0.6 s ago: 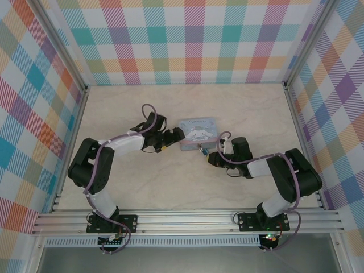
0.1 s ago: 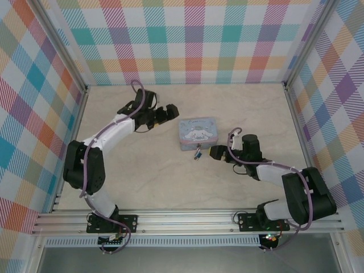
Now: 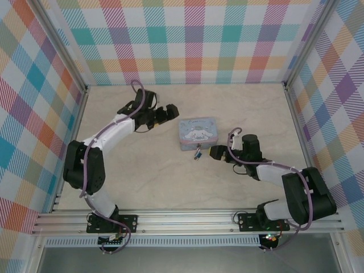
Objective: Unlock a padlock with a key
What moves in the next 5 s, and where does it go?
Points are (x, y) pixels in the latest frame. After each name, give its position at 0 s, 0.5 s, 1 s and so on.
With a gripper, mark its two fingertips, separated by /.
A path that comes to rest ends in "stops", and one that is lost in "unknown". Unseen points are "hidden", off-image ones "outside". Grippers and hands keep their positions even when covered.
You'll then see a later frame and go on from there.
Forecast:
robot's left gripper: (159, 121)/(176, 115) (177, 119)/(191, 116) (181, 127)/(193, 126) (175, 123)/(189, 122) (173, 122)/(187, 121) (172, 126)/(186, 125) stops
robot's right gripper: (210, 148)/(220, 149) (208, 142)/(219, 147) (203, 130)/(213, 134) (205, 140)/(213, 141) (199, 142)/(205, 143) (198, 141)/(205, 142) (197, 141)/(203, 142) (198, 143)/(203, 143) (199, 144)/(202, 144) (200, 143)/(205, 143) (198, 142)/(204, 142)

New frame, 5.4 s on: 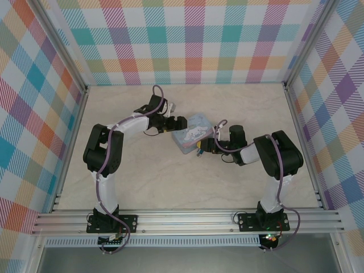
small teal padlock: (201, 150) (200, 151) (200, 150) (202, 147) (204, 144) (205, 155) (207, 167) (208, 176) stops
small metal key: (198, 155) (197, 156) (199, 152) (203, 147) (207, 141) (208, 155) (208, 170) (209, 181) stops
robot's left gripper: (171, 128)/(185, 127) (171, 128)/(185, 127) (171, 129)/(185, 128) (171, 129)/(185, 128) (171, 129)/(185, 128) (153, 112)/(170, 111) (138, 121)/(158, 120) (124, 121)/(145, 120) (105, 132)/(129, 129) (104, 140)/(126, 136) (110, 135)/(130, 133)
robot's right gripper: (197, 142)/(201, 142) (199, 144)/(201, 144) (200, 145)/(200, 145) (202, 143)/(203, 143) (208, 136)/(209, 136) (215, 150)/(215, 150) (210, 173)/(210, 173) (209, 161)/(215, 161) (235, 139)/(255, 139) (245, 140)/(265, 142) (241, 131)/(260, 130)

